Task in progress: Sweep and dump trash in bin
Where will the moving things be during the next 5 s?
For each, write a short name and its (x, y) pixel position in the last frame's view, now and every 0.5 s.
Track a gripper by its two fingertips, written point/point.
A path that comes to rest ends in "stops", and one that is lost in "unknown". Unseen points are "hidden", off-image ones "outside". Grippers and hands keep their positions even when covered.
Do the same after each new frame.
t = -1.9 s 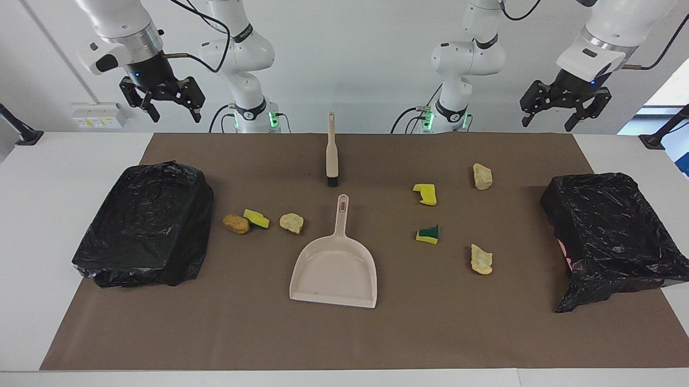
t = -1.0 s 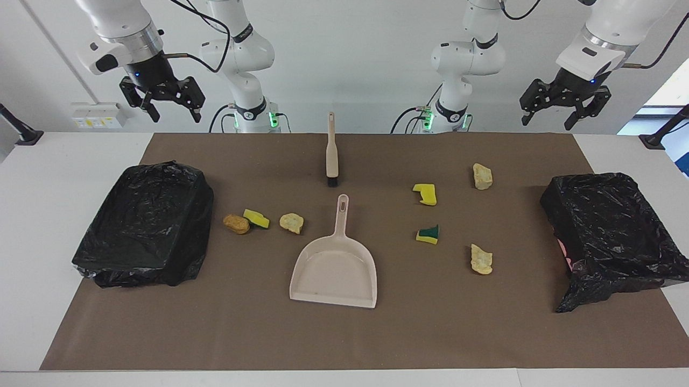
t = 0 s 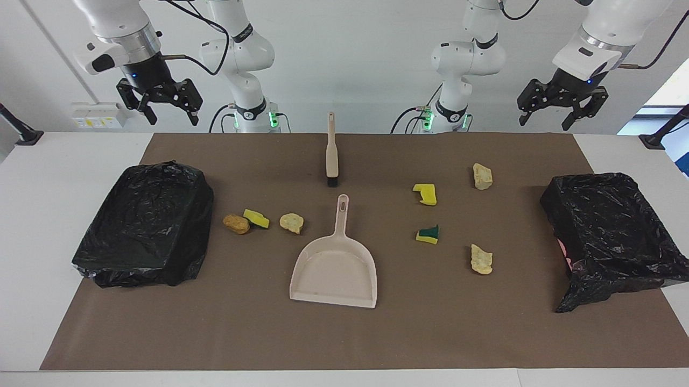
beige hand brush with black bristles: (332, 153) (332, 153) (332, 153) (332, 153) (332, 153) (332, 153) (332, 153) (332, 153) (360, 152) (410, 156) (445, 159)
robot's left gripper: (523, 123)/(563, 127) (479, 125)/(517, 130) (409, 129)/(443, 133) (363, 128)/(392, 131) (330, 131)/(356, 132) (322, 131)/(347, 132) (320, 131)/(343, 131) (329, 133)/(335, 133) (348, 128)/(355, 127) (393, 132)/(399, 129) (434, 140)/(440, 135)
robot's right gripper: (157, 124)/(195, 125) (181, 155)/(218, 158) (213, 190)/(246, 194) (249, 209)/(280, 211) (284, 210)/(313, 213) (314, 214)/(342, 217) (324, 216)/(352, 218) (325, 216)/(348, 219) (332, 217)/(342, 218) (332, 220)/(342, 218) (314, 214)/(323, 208)

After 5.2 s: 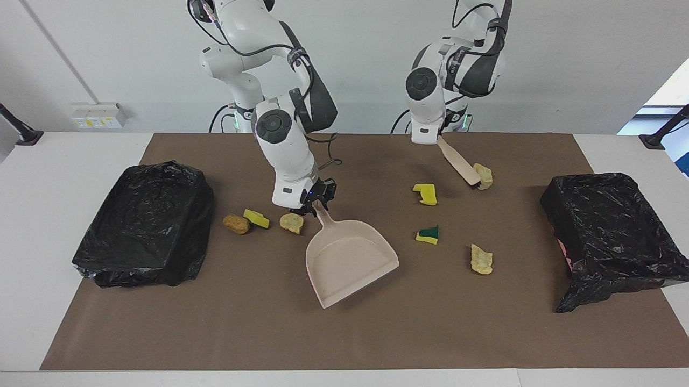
beige dustpan: (348, 255) (353, 213) (355, 201) (359, 199) stops
beige hand brush with black bristles: (458, 160) (483, 155) (484, 158) (467, 171) (437, 181) (407, 181) (390, 181) (463, 216) (508, 243) (495, 257) (445, 231)
notched yellow sponge piece: (425, 193) (425, 193) (425, 193) (425, 193) (408, 194) (377, 195) (349, 196) stops
pale bread chunk: (482, 176) (482, 176) (482, 176) (460, 189) (425, 199) (391, 201) (360, 201) stops
green and yellow sponge piece: (427, 234) (427, 234) (427, 234) (427, 234) (427, 234) (427, 234) (427, 234) (427, 234) (427, 234) (427, 234) (412, 224)
croissant piece: (481, 259) (481, 259) (481, 259) (481, 259) (481, 259) (481, 259) (481, 259) (481, 259) (481, 259) (474, 255) (431, 231)
robot's left gripper: (446, 139)/(452, 134) (458, 136)/(464, 131) (456, 144)/(461, 139) (444, 153)/(450, 150) (415, 156)/(422, 155) (379, 149)/(386, 150) (409, 158)/(416, 159) (470, 190)/(478, 190) (517, 226)/(526, 227) (500, 225)/(509, 228) (450, 203)/(457, 206)
robot's right gripper: (309, 212)/(317, 206) (308, 194)/(312, 185) (312, 185)/(316, 176) (323, 183)/(326, 175) stops

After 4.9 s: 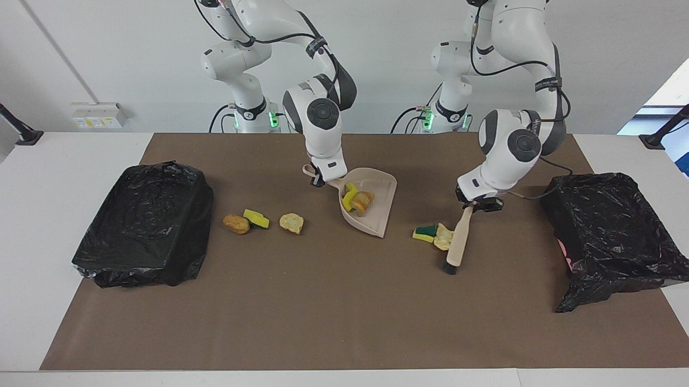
beige dustpan: (363, 199) (363, 199) (363, 199) (363, 199) (360, 200) (321, 198) (238, 191) (183, 183) (133, 189) (100, 199) (91, 194)
beige hand brush with black bristles: (459, 238) (407, 211) (405, 206) (420, 205) (426, 193) (396, 162) (376, 147) (368, 142) stops
notched yellow sponge piece: (349, 197) (349, 197) (349, 197) (349, 197) (345, 197) (300, 193) (214, 187) (159, 179) (109, 185) (76, 195) (87, 189)
pale bread chunk: (362, 201) (361, 201) (360, 202) (359, 202) (357, 202) (313, 200) (227, 194) (172, 186) (123, 191) (91, 201) (109, 191)
green and yellow sponge piece: (424, 233) (379, 199) (377, 196) (377, 196) (375, 197) (334, 195) (251, 185) (199, 175) (151, 183) (121, 195) (164, 198)
croissant piece: (444, 238) (393, 212) (382, 205) (382, 206) (380, 208) (337, 208) (251, 198) (196, 189) (148, 195) (118, 207) (165, 227)
robot's left gripper: (465, 208)/(472, 211) (411, 181)/(418, 184) (404, 177)/(411, 178) (412, 173)/(420, 173) (408, 159)/(416, 158) (383, 138)/(390, 136) (365, 126)/(372, 125) (360, 120)/(366, 119) (360, 121)/(367, 121) (356, 125)/(374, 123) (372, 160)/(399, 159)
robot's right gripper: (322, 183)/(326, 175) (322, 183)/(326, 175) (322, 183)/(326, 175) (322, 183)/(326, 175) (316, 181)/(320, 173) (278, 173)/(284, 165) (185, 173)/(192, 163) (120, 158)/(129, 149) (69, 169)/(78, 160) (31, 176)/(40, 167) (24, 182)/(30, 173)

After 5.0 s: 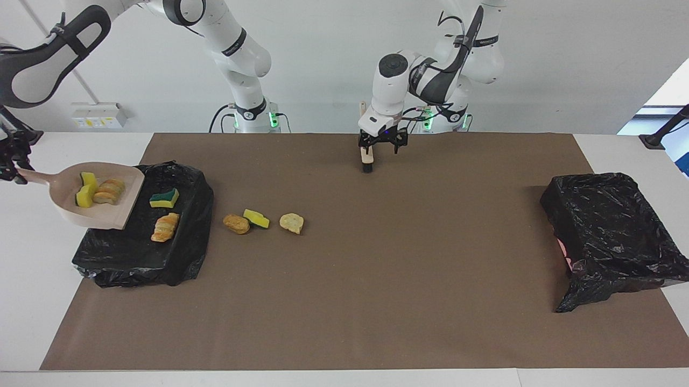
beige dustpan: (91, 193) (89, 195) (83, 199) (76, 199) (74, 200) (79, 194) (101, 182) (162, 185) (220, 201) (282, 231) (350, 258)
notched yellow sponge piece: (86, 189) (93, 189) (106, 194) (102, 195) (104, 196) (116, 198) stops
pale bread chunk: (109, 191) (113, 190) (134, 194) (142, 194) (144, 193) (144, 193) (144, 193) hidden (144, 193) stops
robot's left gripper: (369, 156)/(396, 155) (429, 184)/(462, 186) (515, 154)/(556, 156) (537, 136)/(579, 139) (543, 134)/(584, 138) (541, 126)/(582, 129) (538, 125)/(578, 129) stops
robot's right gripper: (24, 182)/(30, 172) (19, 188)/(22, 178) (12, 194)/(13, 182) (3, 191)/(4, 179) (8, 184)/(10, 171) (30, 173)/(33, 161) (32, 144)/(38, 133) (113, 141)/(124, 133) (190, 147)/(202, 143) (266, 171)/(279, 170) (337, 204)/(349, 204)

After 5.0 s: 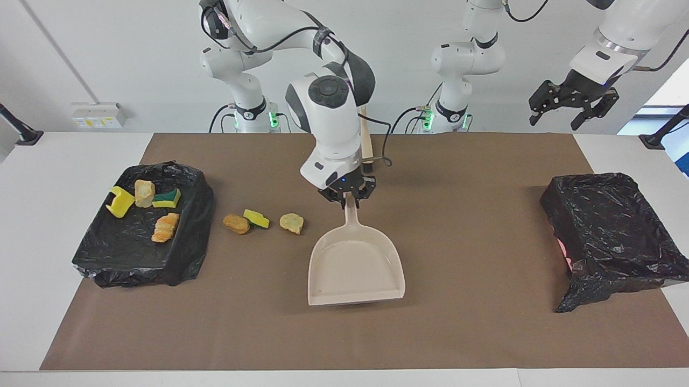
beige dustpan: (355, 260) (378, 269) (386, 270) stops
robot's left gripper: (535, 123)/(573, 127) (535, 123)/(574, 126) (535, 122)/(574, 126) (535, 122)/(573, 126) (530, 132)/(569, 137) (482, 177)/(521, 182) (414, 214)/(449, 215) (377, 225)/(409, 226) (371, 222)/(402, 224) (367, 219)/(397, 221) (365, 218)/(393, 220)
robot's right gripper: (341, 206)/(353, 205) (373, 224)/(384, 223) (374, 222)/(385, 221) (362, 221)/(389, 217) (342, 199)/(374, 194) (332, 152)/(363, 147) (344, 135)/(371, 131) (354, 127)/(380, 126) (352, 117)/(376, 116) (351, 119)/(375, 118) (358, 119)/(369, 119)

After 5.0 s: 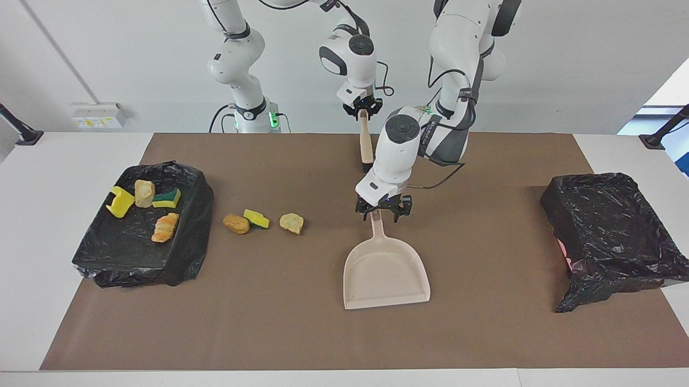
beige dustpan: (385, 268) (385, 268) (375, 268) (379, 259) (383, 243) (379, 231) (377, 218) (379, 209) (378, 201) stops
beige hand brush with black bristles: (366, 141) (367, 140) (363, 139) (298, 140) (236, 183) (218, 206) (242, 208) (286, 200) (298, 197) (250, 193) (276, 190)
brown nugget: (236, 224) (236, 224) (236, 224) (236, 224) (236, 224) (237, 224) (249, 222) (271, 214) (282, 192) (285, 188) (298, 187)
small yellow sponge piece: (256, 218) (256, 218) (256, 218) (256, 218) (256, 218) (257, 218) (266, 216) (304, 198) (317, 194) stops
pale bread chunk: (292, 223) (292, 223) (292, 223) (292, 223) (292, 223) (292, 223) (292, 223) (310, 216) (321, 213) stops
robot's left gripper: (366, 219)/(394, 220) (366, 218)/(387, 219) (371, 219)/(382, 220) (391, 208)/(401, 211) (411, 198)/(420, 204) (411, 192)/(418, 198) (416, 186)/(422, 193) (422, 183)/(426, 190) stops
robot's right gripper: (358, 119)/(370, 119) (364, 119)/(371, 119) (345, 111)/(352, 111) (295, 114)/(302, 115) (235, 153)/(243, 154) (212, 175)/(221, 175) (233, 178)/(241, 177) (279, 172)/(287, 170) (293, 166)/(301, 165) (250, 161)/(258, 161) (271, 157)/(278, 157)

